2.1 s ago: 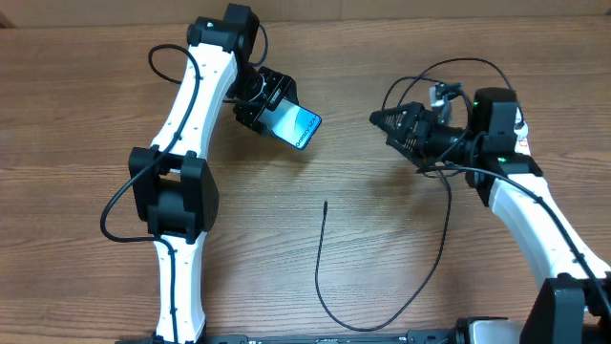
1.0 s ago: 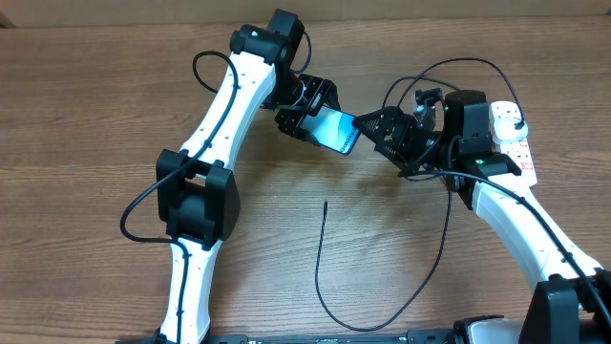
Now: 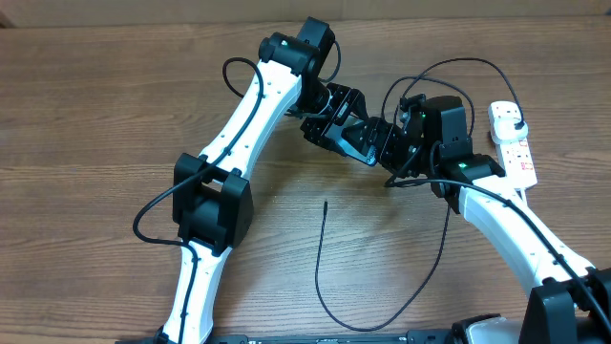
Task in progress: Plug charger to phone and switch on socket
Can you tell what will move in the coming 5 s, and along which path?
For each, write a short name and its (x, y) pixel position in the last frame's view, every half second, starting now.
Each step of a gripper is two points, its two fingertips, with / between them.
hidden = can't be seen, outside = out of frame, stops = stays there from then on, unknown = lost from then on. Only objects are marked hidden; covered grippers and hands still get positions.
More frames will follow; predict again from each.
Galaxy smartphone: (352, 138) (353, 139) (354, 140) (354, 141) (355, 142) (356, 142) (357, 142) (359, 142) (359, 144) (360, 141) (363, 126)
robot's left gripper: (347, 150)/(365, 120) (348, 151)/(366, 121) (348, 152)/(366, 123) (347, 152)/(366, 123) (349, 153)/(368, 124) (349, 153)/(368, 124) (352, 153)/(371, 124) (352, 153)/(371, 124) (349, 157)/(374, 119) (343, 151)/(367, 110) (297, 121)/(317, 77)
robot's right gripper: (346, 134)/(371, 151) (352, 134)/(373, 148) (356, 136)/(372, 146) (358, 138)/(369, 145) (361, 138)/(369, 143) (362, 138)/(369, 142) (365, 140)/(368, 142) (366, 141)/(366, 141) (367, 142)/(367, 142) (366, 141)/(366, 141) (375, 129)/(375, 129)

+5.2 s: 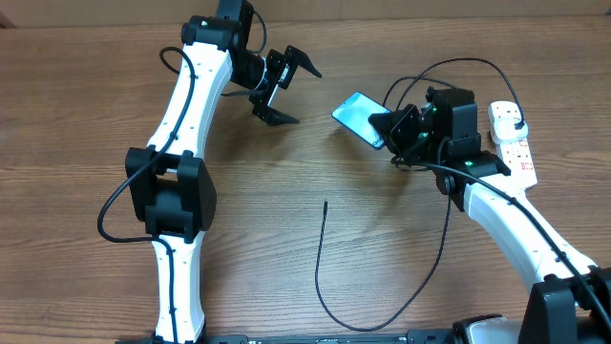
Galaxy smartphone: (365, 120) (357, 110) (355, 96) (357, 92) (358, 92) (359, 92) (360, 93) (360, 89) stops
robot's left gripper: (299, 119)/(319, 75) (304, 101)/(324, 57) (332, 101)/(355, 58) (344, 102)/(362, 63) (348, 99)/(362, 70) (355, 94)/(363, 78) (358, 89)/(362, 81) (359, 84)/(363, 76) (359, 80)/(364, 72) (360, 78)/(363, 73) (362, 75)/(363, 73)
robot's right gripper: (374, 120)/(374, 120) (369, 111)/(369, 111) (364, 95)/(364, 95) (364, 95)/(364, 96) (365, 95)/(365, 95) (367, 95)/(367, 95) (367, 95)/(367, 96) (367, 91)/(367, 91) stops

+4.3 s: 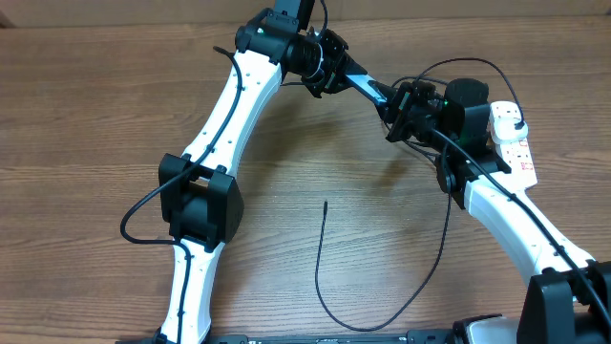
Galaxy smartphone: (362, 84) (361, 85) (360, 86) (357, 85) (265, 63) (255, 82) (243, 80) (233, 79) stops
robot's left gripper: (359, 80)/(364, 72) (362, 75)/(363, 73) (361, 77)/(361, 75) (350, 72)/(351, 71) (265, 52)/(265, 51) (267, 66)/(267, 66) (251, 63)/(251, 62) (242, 62)/(242, 62) stops
robot's right gripper: (368, 87)/(368, 88) (368, 87)/(368, 87) (359, 82)/(353, 98) (361, 70)/(346, 112) (355, 70)/(351, 112) (336, 87)/(350, 108) (336, 117)/(376, 134) (319, 182)/(366, 189) (321, 201)/(364, 211) (320, 217)/(360, 224) (318, 222)/(355, 225)

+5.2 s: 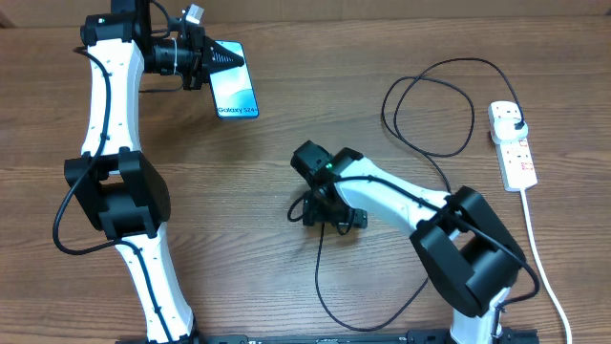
Galaxy smartphone: (233, 79) (233, 79) (233, 79) (233, 75) (233, 57) (234, 39) (242, 30) (263, 30) (267, 30) (269, 29) (268, 25)
black charging cable: (446, 182) (446, 182) (446, 182) (444, 179) (436, 168) (429, 158) (428, 157) stops
robot's left gripper: (241, 62)/(242, 61) (241, 62)/(242, 61) (241, 62)/(242, 61) (242, 57)/(242, 56) (243, 38)/(243, 37) (242, 12)/(242, 12) (253, 7)/(253, 6) (268, 8)/(268, 8) (271, 8)/(271, 8) (276, 1)/(277, 0) (278, 1)/(278, 1)
robot's right gripper: (317, 220)/(352, 222) (326, 218)/(336, 219) (330, 219)/(330, 219) (325, 207)/(325, 207) (302, 150)/(302, 150) (287, 123)/(287, 123) (285, 116)/(285, 116) (285, 117)/(285, 117) (283, 109)/(283, 109) (282, 102)/(282, 103) (280, 97)/(280, 97)

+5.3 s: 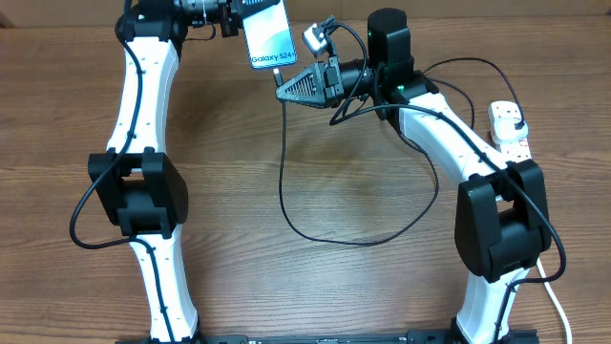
Galaxy smartphone: (268, 24) (268, 24) (268, 24) (266, 23) (266, 23) (264, 20) (262, 18) (261, 16) stops
robot's right gripper: (280, 94)/(280, 94) (279, 92)/(279, 92) (279, 91)/(279, 92) (278, 89)/(278, 89) (278, 89)/(278, 89) (276, 84)/(276, 84) (275, 81)/(275, 81) (274, 78)/(274, 78) (274, 76)/(274, 76) stops

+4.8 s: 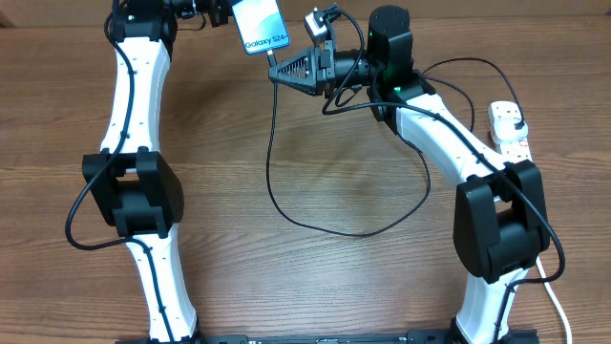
Galaxy smartphone: (259, 12) (256, 11) (240, 11) (240, 11) (241, 11) (245, 9) (260, 7) (264, 7) stops

